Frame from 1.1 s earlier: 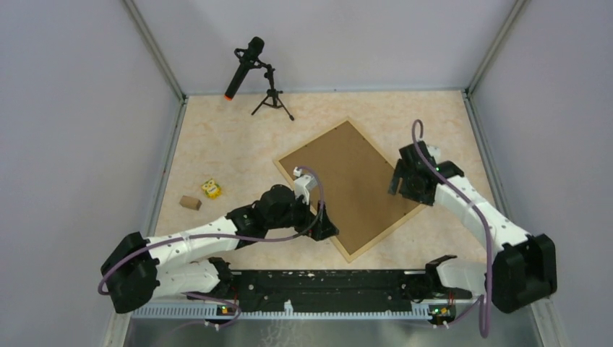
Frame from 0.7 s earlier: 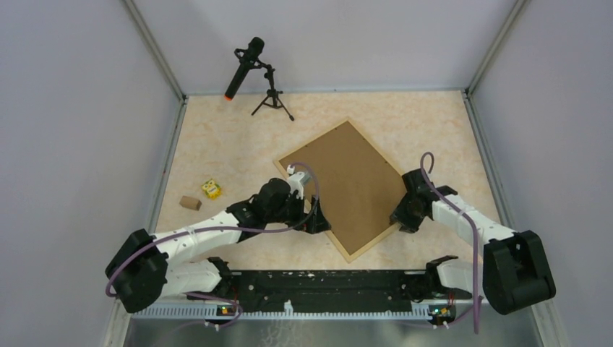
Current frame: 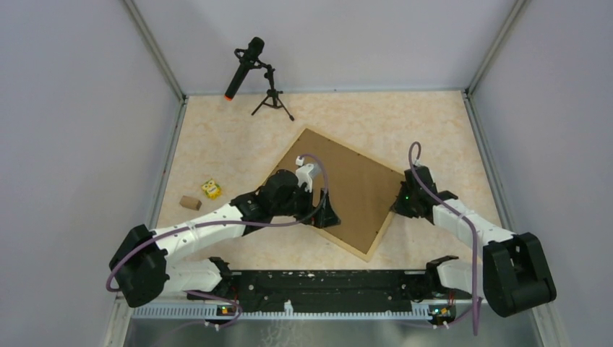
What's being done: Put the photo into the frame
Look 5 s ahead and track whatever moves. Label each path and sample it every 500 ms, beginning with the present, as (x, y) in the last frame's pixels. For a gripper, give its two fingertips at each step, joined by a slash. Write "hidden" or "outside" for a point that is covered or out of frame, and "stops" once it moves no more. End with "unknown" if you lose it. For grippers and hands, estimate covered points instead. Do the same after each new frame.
wooden picture frame with sunflower photo: (334, 189) (329, 198) (328, 197) (321, 195) (321, 195) (321, 195) (321, 192) (323, 186) (330, 175) (334, 167) (327, 166)
robot's left gripper: (320, 214)/(339, 220) (322, 212)/(341, 221) (349, 226)/(363, 249) (356, 237)/(363, 268) (357, 242)/(361, 273) (357, 237)/(363, 267) (358, 240)/(362, 269) (358, 232)/(359, 244) (361, 216)/(361, 218) (345, 133)/(350, 137) (306, 142)/(308, 142)
robot's right gripper: (394, 209)/(395, 209) (392, 201)/(393, 201) (396, 198)/(397, 198) (381, 189)/(399, 199) (380, 215)/(391, 217) (382, 215)/(382, 216) (383, 215)/(384, 215) (383, 210)/(384, 211) (378, 170)/(402, 181) (437, 126)/(468, 136) (407, 145)/(437, 152)

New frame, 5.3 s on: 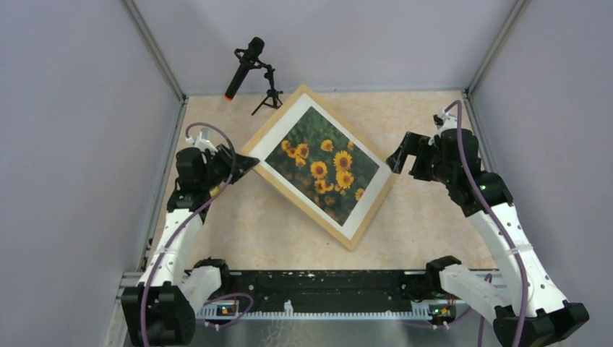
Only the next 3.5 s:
wooden picture frame with sunflower photo: (322, 166) (303, 181) (291, 192) (288, 194) (288, 194) (290, 194) (298, 197) (304, 197)
robot's left gripper: (254, 162)/(256, 160) (230, 193)/(233, 188) (207, 203)/(221, 181) (222, 115)/(242, 116) (226, 151)/(247, 141) (232, 165)/(247, 154) (246, 163)/(256, 153) (258, 118)/(281, 121)
robot's right gripper: (390, 159)/(417, 164) (387, 160)/(415, 164) (391, 159)/(420, 161) (416, 137)/(449, 135) (399, 155)/(428, 151) (383, 167)/(408, 162) (382, 167)/(407, 162) (394, 152)/(423, 149)

